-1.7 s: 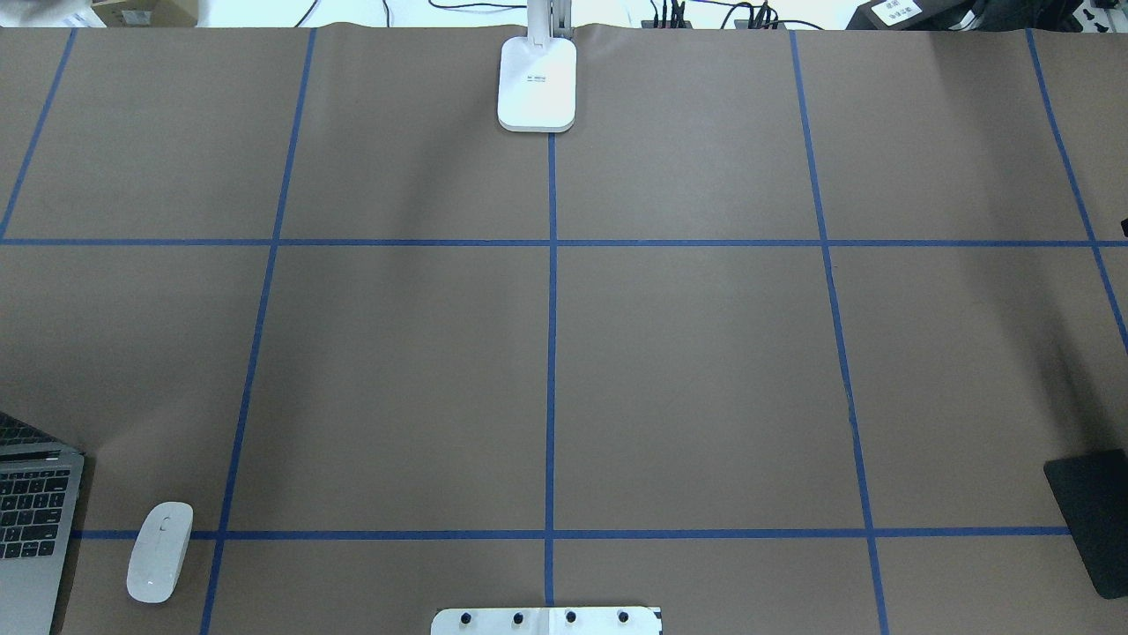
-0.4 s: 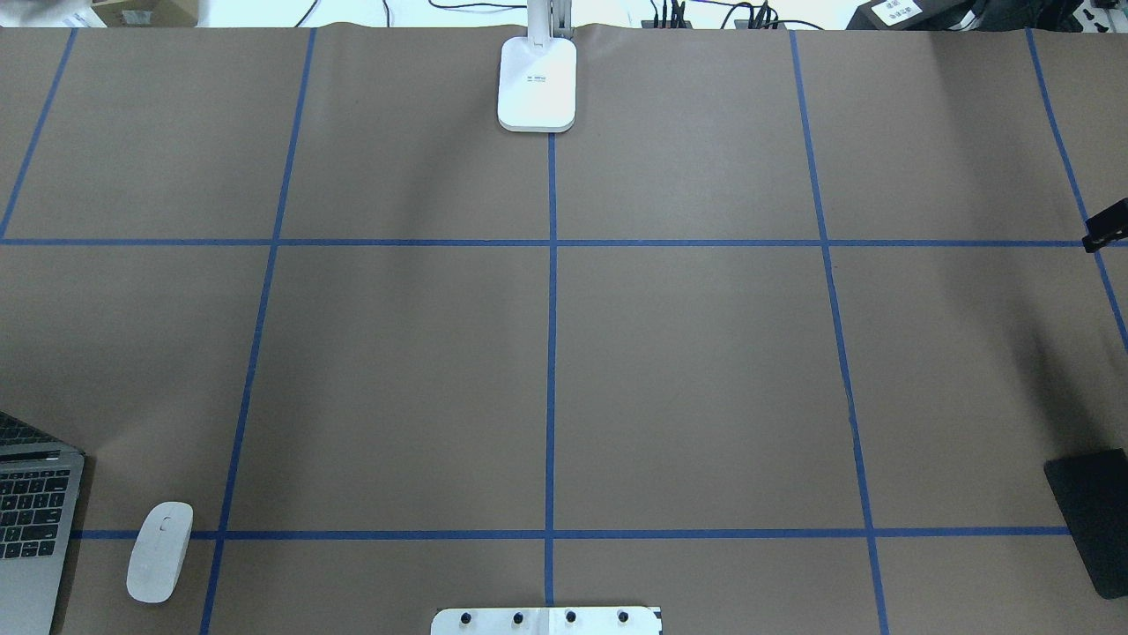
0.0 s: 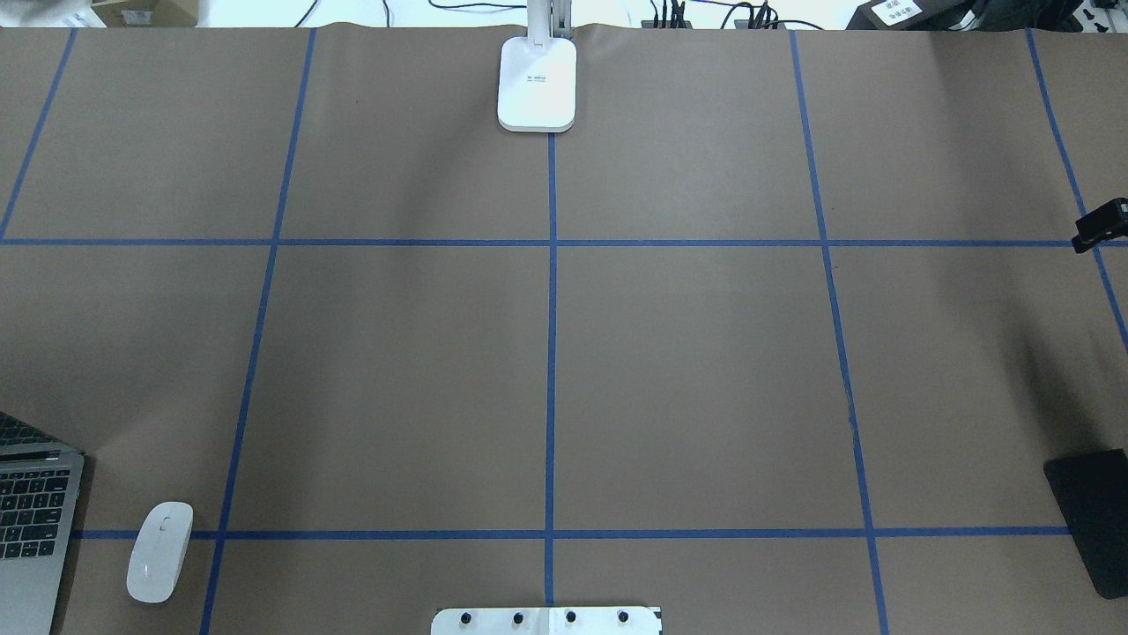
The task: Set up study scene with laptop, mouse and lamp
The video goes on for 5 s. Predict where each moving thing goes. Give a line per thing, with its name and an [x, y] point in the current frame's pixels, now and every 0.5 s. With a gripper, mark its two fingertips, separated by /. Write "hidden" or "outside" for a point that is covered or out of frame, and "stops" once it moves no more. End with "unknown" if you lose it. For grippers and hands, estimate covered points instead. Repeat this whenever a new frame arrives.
grey open laptop: [30, 524] [30, 524] [30, 524] [30, 524] [30, 524] [30, 519] [33, 516] [41, 487] [50, 452] [79, 378] [130, 287]
robot's left gripper: outside outside outside outside outside outside outside outside outside outside [38, 185]/[41, 180]
robot's right gripper: [1078, 250]/outside [1073, 257]/outside [1073, 259]/outside [1077, 264]/outside [1078, 267]/outside [1078, 269]/outside [1079, 270]/outside [1078, 271]/outside [1075, 273]/outside stops

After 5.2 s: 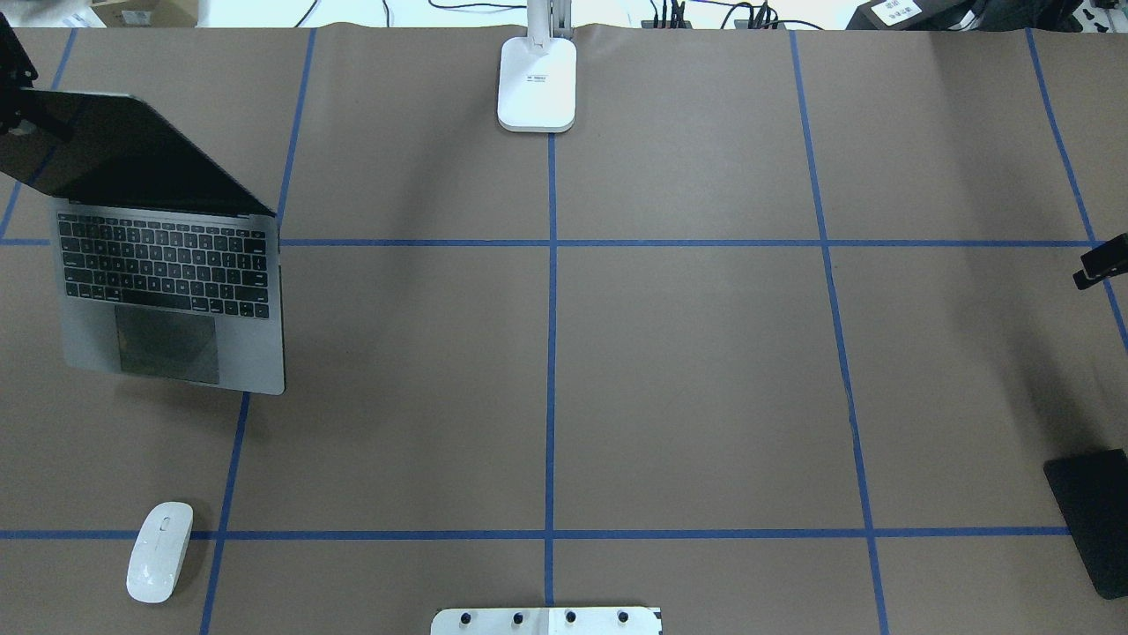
grey open laptop: [155, 243] [226, 196] [328, 161] [409, 176] [439, 192] [443, 187] [458, 185] [483, 190] [503, 193] [505, 185] [507, 178]
robot's left gripper: [67, 139]/[69, 134] [167, 93]/[169, 88] [298, 60]/[299, 56] [397, 89]/[398, 84] [442, 116]/[442, 111] [442, 102]/[443, 97] [459, 90]/[459, 86] [484, 100]/[484, 96] [512, 120]/[512, 116] [512, 114]/[512, 110] [514, 107]/[514, 101]
robot's right gripper: [1079, 285]/outside [1089, 300]/outside [1092, 306]/outside [1092, 310]/outside [1094, 314]/outside [1095, 317]/outside [1093, 319]/outside [1095, 322]/outside [1095, 323]/outside stops

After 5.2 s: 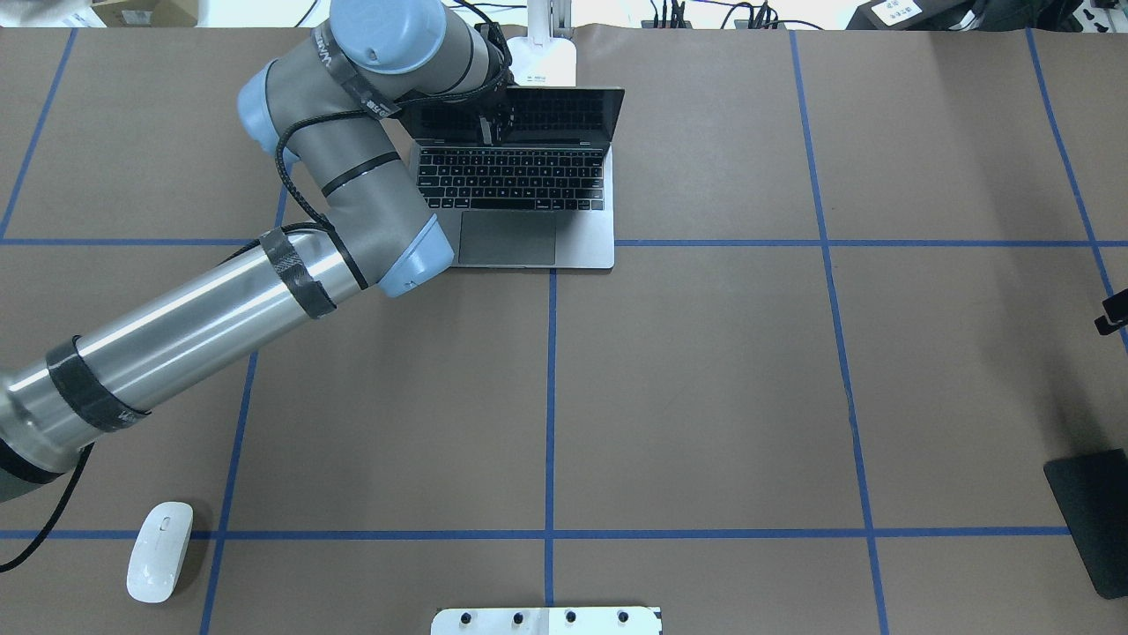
robot's left gripper: [513, 111]/[513, 92] [499, 116]/[500, 79] [444, 143]/[446, 102] [337, 195]/[358, 162] [204, 201]/[241, 183] [87, 199]/[128, 189] stops
robot's right gripper: [1101, 330]/outside [1100, 329]/outside [1099, 326]/outside [1100, 329]/outside [1093, 327]/outside [1089, 354]/outside [1090, 436]/outside [1087, 463]/[1126, 461] [1082, 467]/[1119, 466] [1080, 465]/[1115, 465] [1078, 468]/[1104, 468]

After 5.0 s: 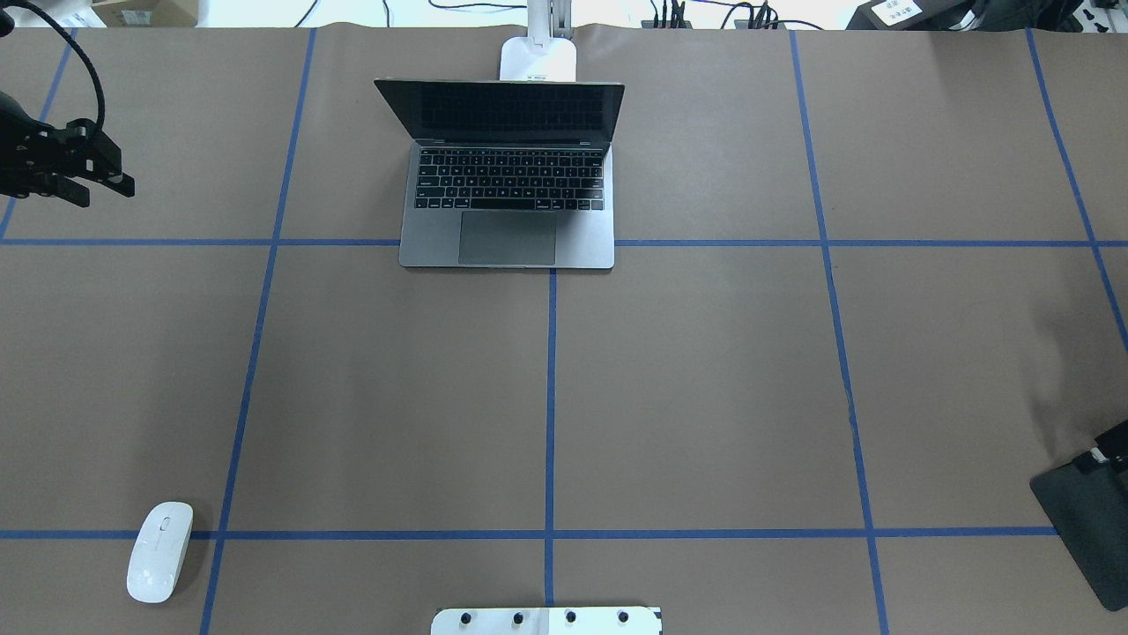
black mouse pad: [1094, 526] [1091, 529] [1076, 520] [1019, 470] [946, 390] [886, 315] [837, 272] [793, 245] [768, 214] [715, 174] [677, 185]
robot's right gripper: [1078, 467]/[1106, 468] [1087, 471]/[1087, 471] [1077, 463]/[1077, 463] [1015, 411]/[1016, 412] [948, 333]/[948, 333] [889, 252]/[890, 252] [831, 210]/[832, 210] [790, 172]/[791, 172] [774, 140]/[775, 140] [735, 95]/[736, 96] [716, 77]/[718, 78]

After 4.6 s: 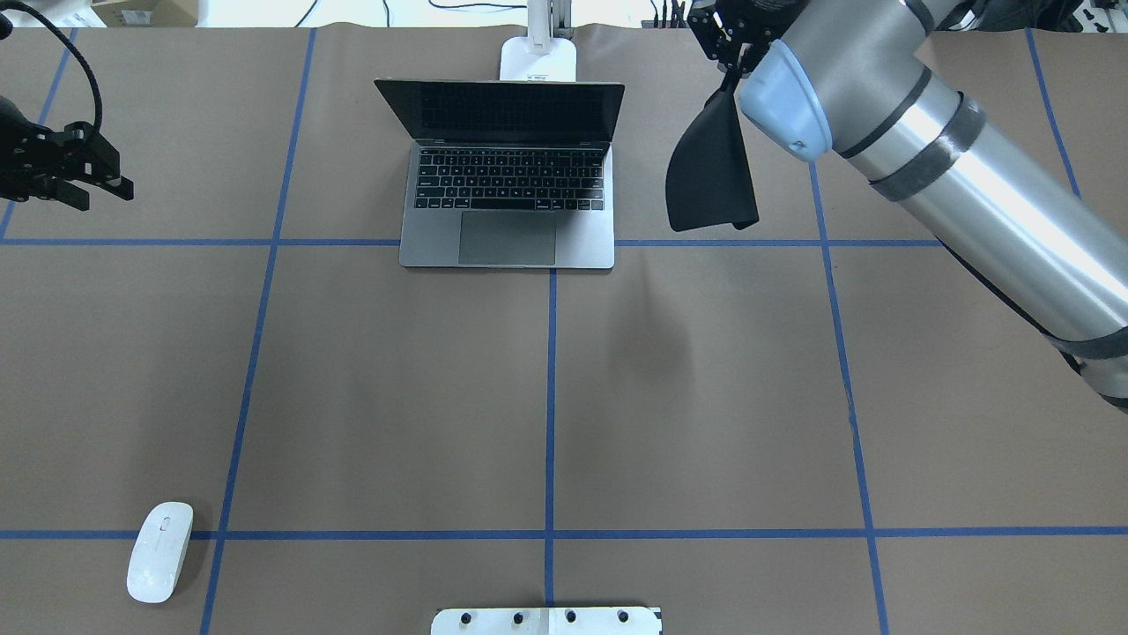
black mouse pad: [708, 169] [673, 187] [674, 216] stops
robot's left gripper: [87, 200]/[129, 191] [88, 200]/[130, 191] [88, 199]/[131, 189] [68, 213]/[117, 201] [21, 260]/[99, 239] [46, 323]/[123, 307] [57, 377]/[132, 369] [94, 424]/[167, 422] [126, 493]/[196, 495] [109, 532]/[179, 539] [114, 548]/[184, 554]
robot's right gripper: [729, 91]/[731, 91] [717, 75]/[722, 77] [698, 56]/[761, 73] [730, 92]/[802, 106] [746, 148]/[818, 158] [788, 212]/[859, 215] [912, 265]/[983, 254] [1030, 275]/[1099, 254] [1102, 287]/outside outside outside

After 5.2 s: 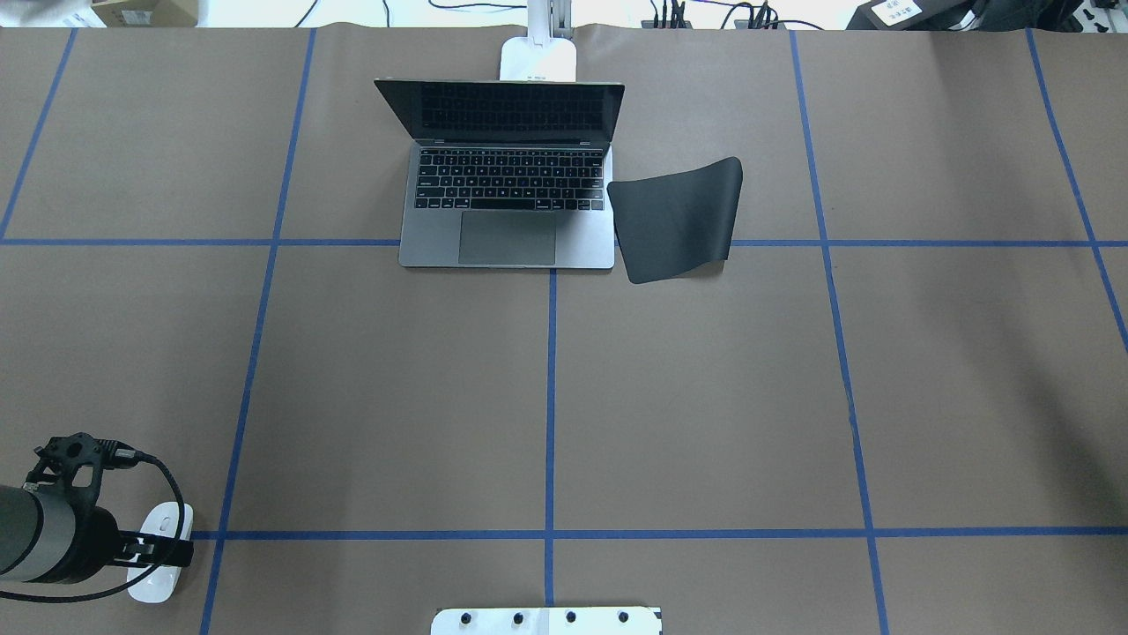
white computer mouse: [159, 552] [159, 552] [167, 546] [236, 494] [312, 426] [417, 351] [502, 303] [589, 263] [654, 244] [663, 234] [666, 268]
robot's left gripper: [118, 550]/[187, 556] [129, 554]/[186, 559] [141, 555]/[186, 559] [209, 523]/[251, 527] [298, 428]/[339, 427] [399, 358]/[445, 355] [483, 312]/[529, 305] [565, 270]/[610, 258] [632, 254]/[675, 240] [642, 238]/[684, 225] [639, 261]/[679, 250]

